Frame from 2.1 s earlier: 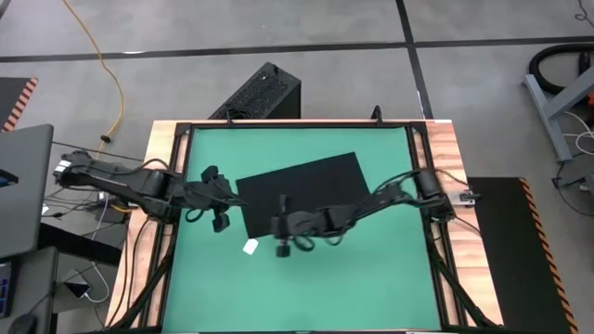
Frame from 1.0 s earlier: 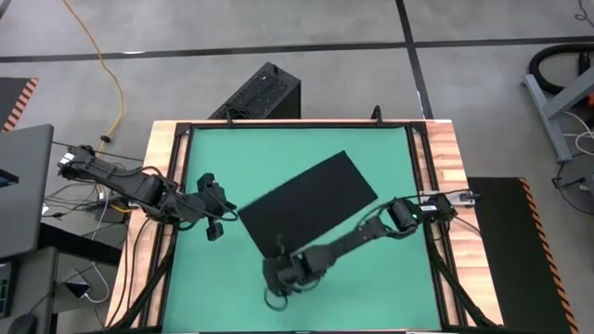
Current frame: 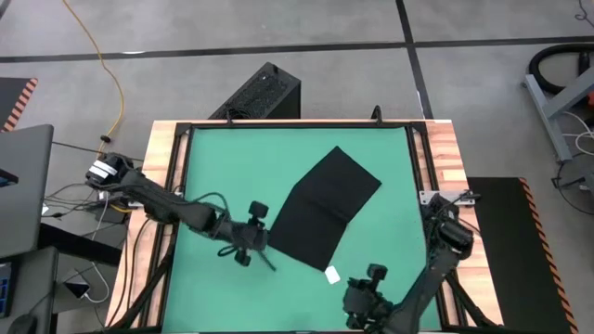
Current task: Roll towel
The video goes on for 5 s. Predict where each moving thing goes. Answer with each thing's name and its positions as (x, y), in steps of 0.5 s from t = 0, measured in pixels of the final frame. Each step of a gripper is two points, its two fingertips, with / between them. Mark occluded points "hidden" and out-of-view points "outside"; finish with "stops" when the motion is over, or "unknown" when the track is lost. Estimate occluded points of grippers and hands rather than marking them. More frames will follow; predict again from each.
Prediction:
black towel: (321, 210) (321, 210) (317, 222) (314, 225) stops
robot's left gripper: (274, 234)/(273, 237) (272, 236)/(272, 236) (266, 262)/(266, 262) (269, 268)/(269, 268) (271, 269)/(271, 269) (273, 264)/(273, 264) (275, 266)/(275, 266) (275, 266)/(275, 266) (288, 221)/(288, 221) (306, 179)/(306, 179) (317, 159)/(317, 159)
robot's right gripper: (349, 280)/(351, 276) (350, 281)/(351, 277) (337, 251)/(337, 250) (334, 181)/(334, 181) (323, 168)/(323, 168) (302, 158)/(302, 158) (309, 170)/(309, 170) (299, 162)/(299, 162) (318, 162)/(318, 162) (359, 198)/(359, 198) (355, 220)/(355, 220)

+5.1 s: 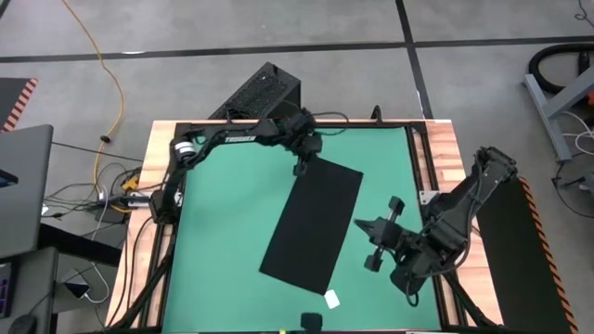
black towel: (312, 225) (312, 225) (312, 225) (312, 225) (309, 225) (302, 225) (296, 226) stops
robot's left gripper: (318, 157)/(318, 157) (305, 155)/(305, 155) (296, 168)/(296, 168) (300, 199)/(300, 199) (295, 195)/(295, 195) (274, 198)/(274, 198) (270, 197)/(270, 197) (259, 180)/(259, 180) (259, 175)/(259, 175) (275, 169)/(275, 169) (253, 239)/(253, 239)
robot's right gripper: (356, 222)/(356, 222) (356, 222)/(357, 222) (357, 220)/(357, 220) (356, 236)/(356, 236) (357, 245)/(357, 245) (358, 248)/(358, 248) (342, 243)/(342, 242) (334, 245)/(335, 244) (334, 242)/(334, 241) (332, 229)/(333, 228) (335, 275)/(335, 274)

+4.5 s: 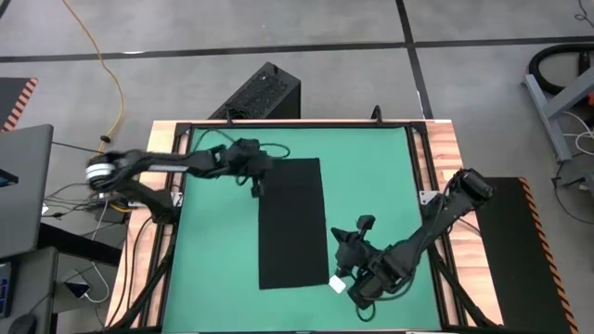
robot's left gripper: (275, 169)/(275, 169) (253, 239)/(253, 239) (255, 276)/(255, 280) (263, 278)/(261, 287) (262, 282)/(260, 291) (262, 282)/(259, 291) (261, 281)/(260, 285) (261, 279)/(261, 279) (268, 286)/(268, 286) (268, 270)/(268, 270) (267, 261)/(267, 261)
robot's right gripper: (332, 229)/(333, 228) (335, 275)/(335, 274) (326, 271)/(325, 262) (326, 287)/(322, 269) (321, 295)/(316, 279) (319, 289)/(315, 273) (320, 286)/(318, 272) (319, 276)/(319, 273) (318, 279)/(318, 278) (319, 261)/(319, 260) (320, 252)/(320, 251)

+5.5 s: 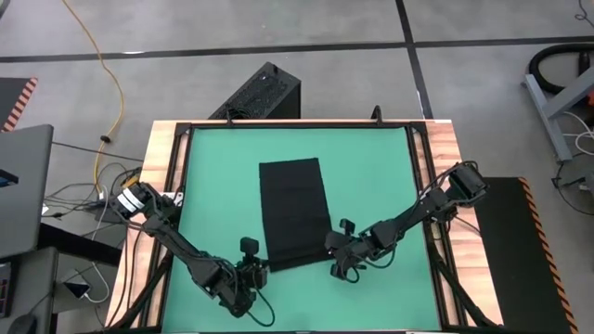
robot's right gripper: (323, 251)/(324, 250) (324, 251)/(324, 250) (324, 251)/(324, 250) (323, 253)/(325, 247) (324, 266)/(324, 252) (321, 257)/(321, 252) (320, 257)/(320, 252) (325, 280)/(318, 263) (326, 270)/(320, 253) (330, 263)/(325, 246) (326, 263)/(322, 247)

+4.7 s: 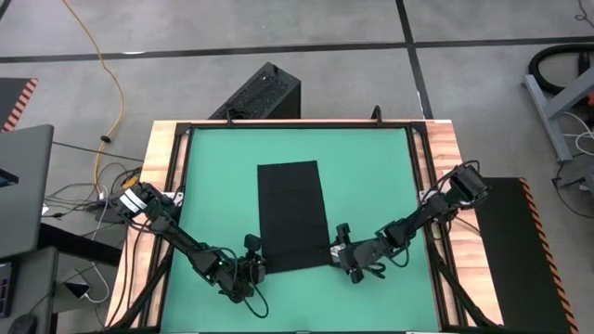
robot's right gripper: (329, 262)/(325, 246) (325, 261)/(323, 247) (324, 252)/(324, 251) (322, 257)/(322, 256) (320, 248)/(321, 247) (314, 256)/(314, 254) (314, 247)/(314, 246) (317, 236)/(317, 235) (318, 240)/(319, 239) (316, 249)/(317, 249) (320, 244)/(321, 243)

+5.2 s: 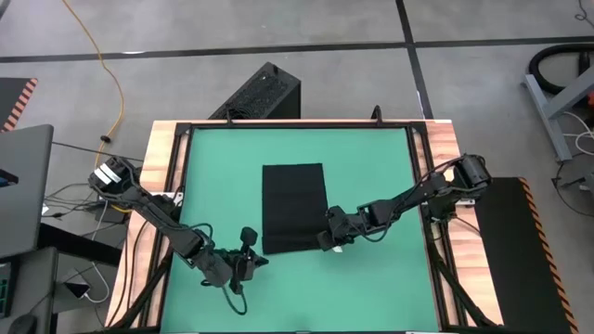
robot's left gripper: (270, 262)/(270, 262) (275, 250)/(275, 250) (274, 248)/(274, 248) (274, 249)/(274, 249) (279, 251)/(279, 251) (286, 247)/(286, 247) (284, 248)/(284, 248) (282, 249)/(282, 249) (276, 253)/(276, 253) (268, 249)/(268, 249) (266, 242)/(266, 242)
robot's right gripper: (320, 244)/(321, 243) (320, 245)/(321, 245) (317, 244)/(318, 242) (330, 238)/(332, 235) (329, 239)/(331, 236) (328, 238)/(330, 235) (332, 243)/(335, 235) (345, 231)/(349, 219) (324, 239)/(325, 228) (320, 246)/(321, 238) (319, 247)/(320, 239)

